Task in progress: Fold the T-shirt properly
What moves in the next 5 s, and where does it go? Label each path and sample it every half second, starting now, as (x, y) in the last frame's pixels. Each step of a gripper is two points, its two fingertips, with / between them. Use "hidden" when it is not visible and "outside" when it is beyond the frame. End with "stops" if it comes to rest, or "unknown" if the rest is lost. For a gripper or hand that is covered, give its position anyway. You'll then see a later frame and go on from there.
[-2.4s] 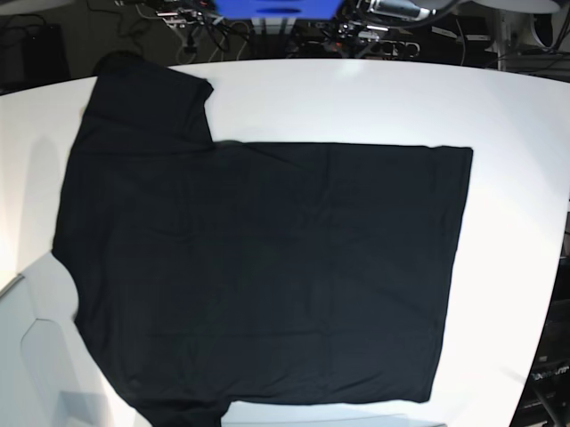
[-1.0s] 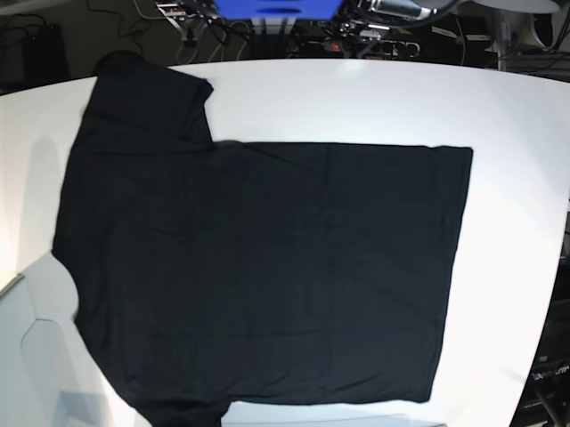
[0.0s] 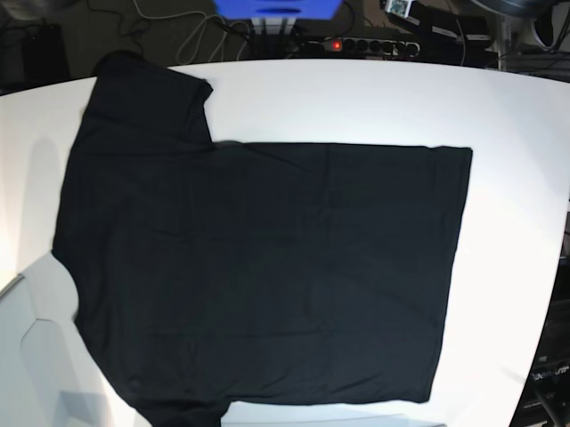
robot's left gripper: (384, 4)/(384, 4) (430, 77)/(430, 77) (480, 135)/(449, 140) (492, 151)/(465, 162) (480, 151)/(453, 160) (471, 153)/(462, 157) (467, 154)/(466, 154) (468, 151)/(467, 152) (468, 151)/(467, 152) (468, 151)/(467, 152) (476, 138)/(475, 138)
robot's right gripper: outside (139, 23)/(137, 24) (102, 89)/(83, 89) (100, 104)/(79, 103) (101, 107)/(79, 107) (107, 105)/(85, 107) (103, 111)/(82, 112) (97, 121)/(75, 123) (100, 116)/(79, 117) (93, 115)/(88, 115) (89, 120)/(87, 120)

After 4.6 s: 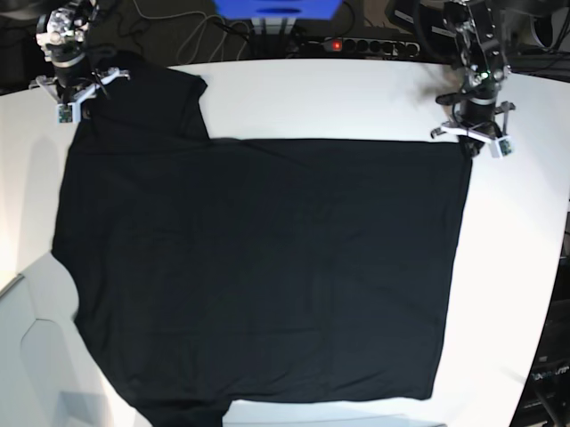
black T-shirt: (248, 252) (254, 242) stops
robot's left gripper: (468, 149)/(468, 149) (476, 137)/(475, 137) stops
robot's right gripper: (91, 113)/(90, 113) (79, 122)/(77, 123) (59, 124)/(57, 124) (87, 119)/(62, 123) (91, 119)/(65, 122) (89, 120)/(69, 123) (79, 127)/(78, 127) (82, 127)/(70, 128) (90, 140)/(66, 142) (93, 133)/(71, 135) (91, 139)/(90, 139)

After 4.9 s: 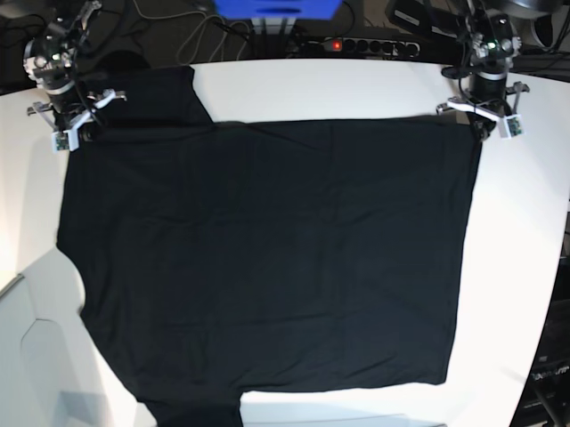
black T-shirt: (255, 241) (255, 248) (255, 262) (255, 278) (258, 293) (263, 300) stops
robot's left gripper: (478, 134)/(477, 135) (478, 134)/(477, 135) (482, 158)/(481, 158) (491, 213)/(490, 214) (494, 256)/(493, 256) (486, 257)/(486, 257) (479, 262)/(479, 263) (480, 262)/(479, 262) (486, 273)/(485, 273) (483, 266)/(475, 271) (486, 232)/(465, 245)
robot's right gripper: (92, 138)/(91, 138) (70, 164)/(68, 164) (68, 181)/(66, 181) (90, 239)/(88, 239) (109, 290)/(108, 291) (103, 304)/(101, 304) (102, 319)/(101, 319) (103, 319)/(101, 319) (116, 319)/(115, 319) (124, 316)/(106, 320) (109, 299)/(84, 302)

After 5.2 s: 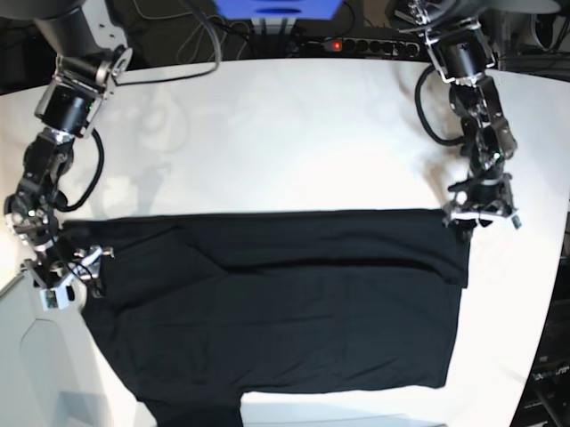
black T-shirt: (265, 302) (265, 302) (265, 302) (265, 299) (260, 269) (263, 266) (265, 263) (264, 241) (261, 210) (263, 192) (263, 187)
robot's left gripper: (482, 226)/(462, 240) (470, 226)/(463, 232) (462, 224)/(461, 225) (464, 217)/(462, 217) (466, 194)/(464, 194) (496, 188)/(494, 188) (505, 219)/(504, 220) (496, 167)/(495, 168) (488, 124)/(487, 125) (489, 105)/(488, 106) (491, 99)/(485, 102)
robot's right gripper: (103, 293)/(77, 297) (84, 259)/(58, 263) (85, 242)/(62, 242) (78, 229)/(74, 229) (73, 184)/(70, 185) (51, 202)/(48, 203) (31, 254)/(27, 254) (41, 187)/(38, 187) (50, 136)/(47, 137) (60, 111)/(57, 111) (65, 103)/(53, 105)

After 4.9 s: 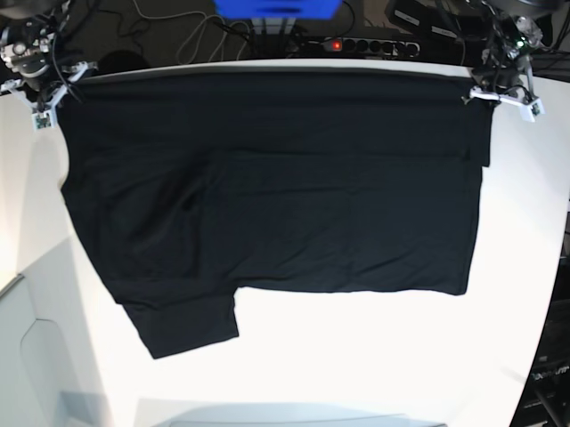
black T-shirt: (263, 188) (263, 187) (263, 187) (263, 187) (263, 187) (263, 187) (263, 187) (263, 184) (265, 173) (265, 160) (265, 156)
robot's left gripper: (490, 103)/(488, 104) (517, 109)/(486, 126) (537, 187)/(508, 210) (525, 218)/(496, 239) (497, 254)/(463, 268) (471, 274)/(437, 284) (456, 278)/(447, 281) (453, 277)/(452, 278) (469, 244)/(467, 244) (459, 207)/(458, 207) (491, 210)/(472, 219)
robot's right gripper: (63, 102)/(56, 104) (45, 134)/(25, 136) (67, 244)/(45, 246) (118, 297)/(101, 297) (114, 286)/(97, 283) (124, 286)/(112, 284) (121, 284)/(119, 284) (109, 287)/(107, 287) (39, 272)/(39, 272) (102, 208)/(99, 209) (109, 219)/(86, 223)

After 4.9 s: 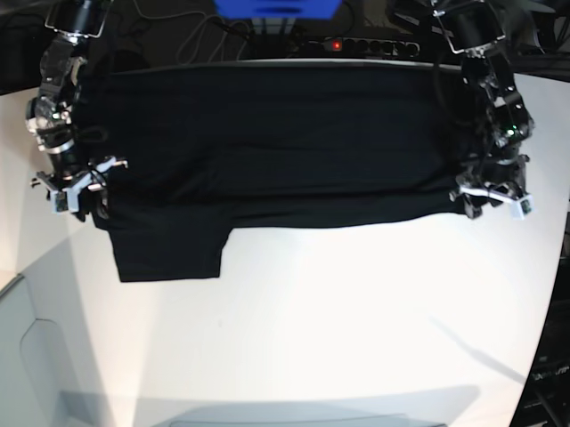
black T-shirt: (265, 156) (265, 156) (265, 156) (266, 156) (266, 156) (266, 157) (266, 159) (271, 155) (273, 146) (276, 145) (275, 138)
robot's left gripper: (489, 207)/(470, 216) (487, 216)/(468, 226) (477, 214)/(472, 217) (482, 230)/(481, 230) (484, 227)/(483, 227) (484, 227)/(483, 228) (484, 228)/(483, 228) (486, 232)/(485, 232) (487, 226)/(486, 226) (497, 217)/(496, 218) (504, 197)/(503, 198)
robot's right gripper: (109, 216)/(88, 219) (108, 230)/(85, 234) (108, 233)/(85, 237) (95, 268)/(71, 271) (110, 266)/(87, 265) (129, 245)/(106, 247) (127, 262)/(125, 262) (108, 265)/(105, 265) (96, 188)/(93, 188) (118, 154)/(115, 155) (101, 145)/(99, 146)

